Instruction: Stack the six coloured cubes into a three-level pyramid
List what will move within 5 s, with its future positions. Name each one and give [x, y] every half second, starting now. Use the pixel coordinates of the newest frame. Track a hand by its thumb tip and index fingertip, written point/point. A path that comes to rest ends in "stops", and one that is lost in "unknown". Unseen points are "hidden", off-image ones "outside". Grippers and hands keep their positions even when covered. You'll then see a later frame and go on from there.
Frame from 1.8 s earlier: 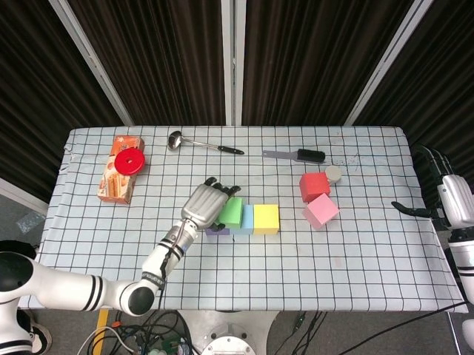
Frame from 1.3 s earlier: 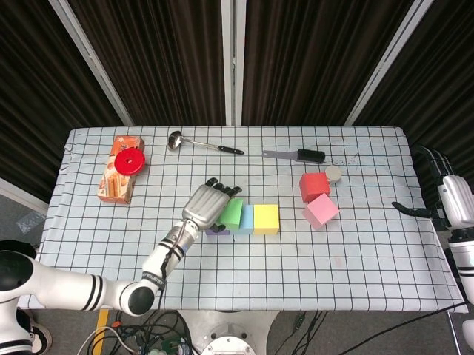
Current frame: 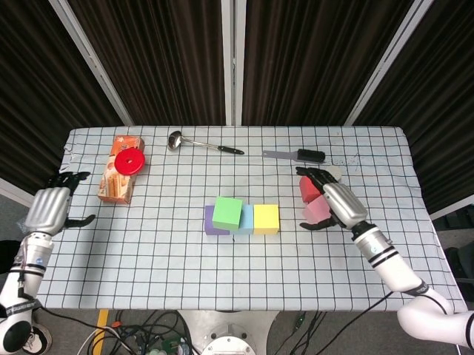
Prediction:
left robot hand: [95, 216]/[90, 174] [79, 227]/[71, 185] [76, 236]/[69, 195] [73, 239]/[67, 199] [74, 239]/[67, 200] [74, 239]/[66, 199] stops
right robot hand: [300, 225]/[296, 172] [257, 229]/[252, 181] [235, 226]/[229, 177] [230, 222]/[223, 179] [229, 222]/[218, 181] stops

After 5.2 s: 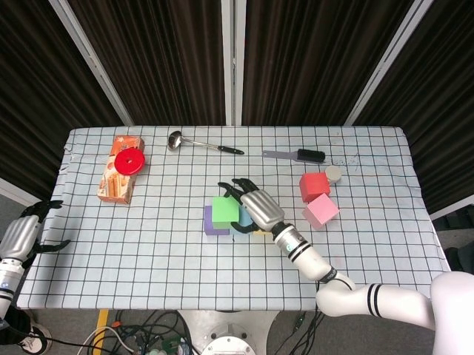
red cube: [315, 187] [315, 187] [315, 187] [315, 187] [315, 187] [315, 187] [314, 186] [313, 183] [301, 176] [293, 181] [274, 196]
left robot hand: [70, 240]/[63, 201] [70, 240]/[62, 201] [71, 240]/[64, 200] [73, 240]/[66, 201] [75, 241]/[68, 202] [76, 240]/[70, 202] [76, 240]/[70, 202] [77, 240]/[71, 202] [78, 238]/[72, 199] [81, 236]/[74, 195] [78, 234]/[70, 195]
right robot hand: [230, 223]/[218, 184] [234, 225]/[220, 182] [264, 211]/[255, 165] [301, 193]/[296, 148] [309, 195]/[298, 151] [308, 197]/[299, 152] [309, 196]/[299, 153] [308, 192]/[298, 151] [300, 187]/[296, 145] [298, 192]/[300, 163] [282, 206]/[282, 179]

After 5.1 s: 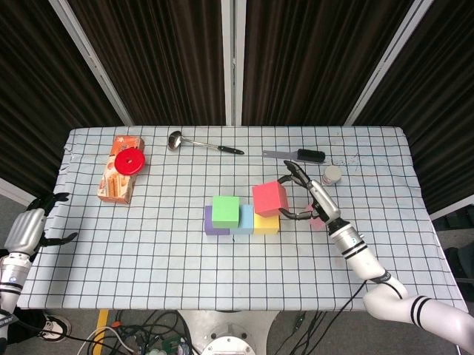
red cube: [270, 199] [259, 203] [252, 206] [254, 208] [258, 210] [263, 209] [264, 209] [264, 209] [264, 209] [262, 208] [259, 207]
right robot hand: [279, 209]/[278, 182] [268, 214]/[267, 186] [261, 215]/[260, 189] [264, 218]/[263, 191] [267, 219]/[266, 192] [271, 220]/[267, 186] [277, 221]/[270, 180] [282, 219]/[263, 173] [270, 220]/[250, 177] [267, 218]/[248, 177] [262, 217]/[245, 175]

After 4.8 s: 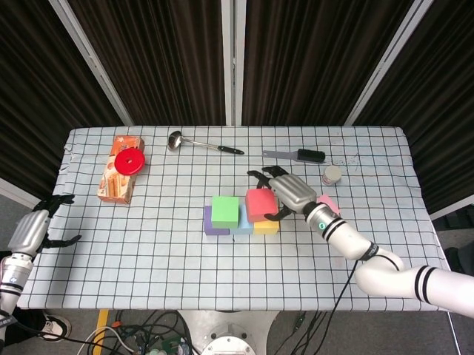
red cube: [261, 205] [255, 209] [251, 212] stops
left robot hand: [81, 236]/[74, 195] [79, 237]/[72, 197] [78, 237]/[72, 197] [79, 238]/[73, 198] [80, 239]/[73, 199] [80, 239]/[74, 199] [80, 239]/[74, 200] [79, 240]/[73, 200] [79, 240]/[73, 200] [82, 240]/[76, 199] [109, 228]/[106, 187]
right robot hand: [264, 216]/[247, 173] [259, 220]/[241, 177] [254, 222]/[236, 180] [256, 222]/[238, 180] [254, 222]/[237, 180] [253, 223]/[235, 181] [251, 223]/[235, 181] [251, 223]/[235, 181] [253, 224]/[237, 181] [256, 220]/[241, 173] [272, 209]/[262, 157]

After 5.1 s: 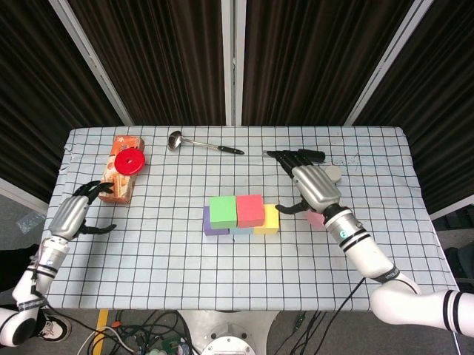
left robot hand: [116, 226]/[114, 183] [163, 216]/[162, 172] [190, 213]/[190, 169] [199, 214]/[200, 170] [205, 213]/[206, 170] [209, 213]/[211, 170] [211, 214]/[214, 170] [205, 212]/[207, 168] [195, 217]/[197, 176] [196, 222]/[198, 181] [202, 223]/[205, 182]
right robot hand: [276, 207]/[267, 153] [300, 201]/[300, 144] [314, 199]/[318, 142] [320, 199]/[324, 143] [322, 200]/[326, 144] [323, 200]/[329, 144] [326, 200]/[333, 144] [328, 199]/[334, 144] [329, 199]/[335, 144] stops

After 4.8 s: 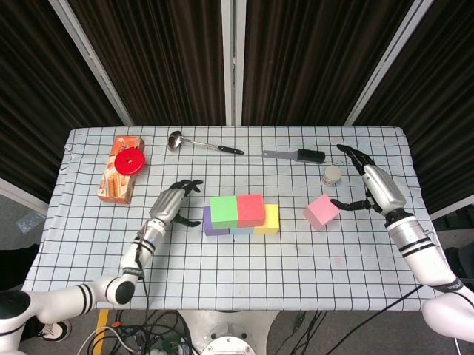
pink cube: [321, 212] [321, 212] [321, 212] [321, 212] [321, 212] [321, 212] [321, 212] [321, 212] [310, 195] [291, 176] [253, 191]
left robot hand: [201, 223]/[203, 181] [204, 223]/[208, 183] [204, 223]/[208, 182] [180, 213]/[179, 171] [129, 202]/[120, 157] [107, 202]/[93, 157] [104, 204]/[90, 159] [100, 204]/[83, 159] [93, 204]/[75, 161] [85, 204]/[66, 164] [75, 212]/[57, 169]
right robot hand: [330, 200]/[337, 146] [332, 200]/[338, 146] [333, 200]/[339, 146] [339, 202]/[343, 149] [355, 207]/[348, 157] [345, 210]/[330, 165] [339, 218]/[317, 178] [329, 222]/[306, 185] [314, 207]/[294, 162] [294, 190]/[279, 136] [255, 203]/[240, 150]

